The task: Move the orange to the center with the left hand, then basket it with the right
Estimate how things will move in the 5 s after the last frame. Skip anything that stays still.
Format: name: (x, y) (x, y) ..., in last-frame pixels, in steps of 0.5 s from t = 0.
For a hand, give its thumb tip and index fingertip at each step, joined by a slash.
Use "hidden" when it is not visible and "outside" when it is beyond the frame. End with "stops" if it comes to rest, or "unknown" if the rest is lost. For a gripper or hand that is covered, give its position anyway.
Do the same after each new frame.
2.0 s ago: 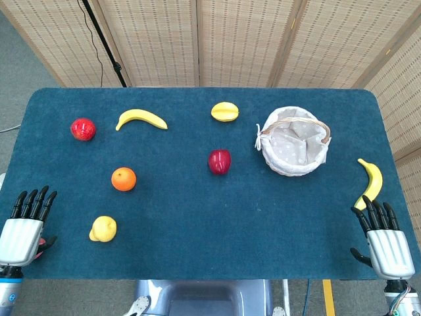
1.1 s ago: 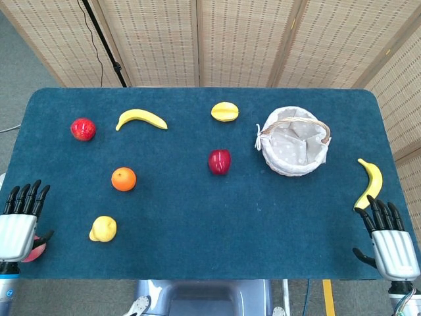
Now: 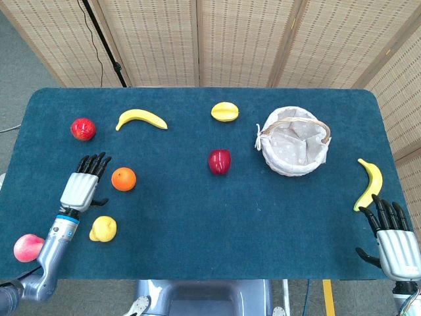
orange: (124, 179) (124, 179) (123, 184) (129, 188) (164, 194) (199, 202) (216, 208) (219, 205) (217, 213) stops
left robot hand: (108, 199)/(111, 157) (117, 199)/(121, 158) (121, 199)/(126, 167) (128, 200)/(134, 174) (160, 206)/(171, 179) (194, 213)/(208, 188) (209, 218)/(225, 194) (207, 219)/(227, 186) (160, 206)/(178, 166) (94, 206)/(103, 160) (64, 224)/(64, 177)
right robot hand: (356, 248)/(359, 207) (356, 249)/(359, 208) (356, 249)/(359, 208) (355, 250)/(357, 209) (355, 254)/(358, 212) (361, 258)/(364, 216) (362, 258)/(366, 217) (364, 257)/(369, 216) (365, 255)/(369, 214) (359, 253)/(363, 212) (346, 257)/(345, 211)

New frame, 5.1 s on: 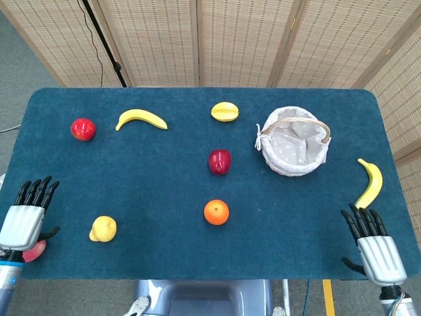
orange: (216, 212) (216, 212) (216, 212) (216, 212) (215, 213) (208, 217) (216, 221) (227, 208) (246, 183) (270, 163) (293, 154)
left robot hand: (59, 228)/(59, 182) (58, 229)/(57, 183) (56, 228)/(56, 182) (55, 227)/(54, 182) (52, 226)/(50, 181) (51, 226)/(49, 181) (54, 228)/(52, 182) (56, 229)/(56, 184) (57, 229)/(57, 185) stops
right robot hand: (343, 258)/(341, 211) (305, 259)/(295, 213) (276, 250)/(261, 206) (255, 243)/(239, 199) (232, 250)/(213, 207) (222, 253)/(203, 210) (221, 234)/(221, 209) (232, 221)/(236, 198) (250, 198)/(259, 175) (272, 178)/(285, 157) (293, 169)/(307, 148)

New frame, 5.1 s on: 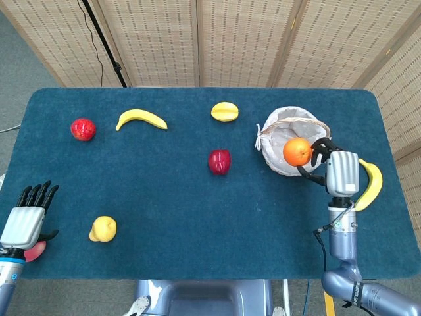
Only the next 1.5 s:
orange: (297, 152) (293, 151) (287, 142) (288, 143)
right robot hand: (297, 167)/(312, 146) (302, 171)/(316, 145) (308, 184)/(320, 145) (313, 205)/(320, 162)

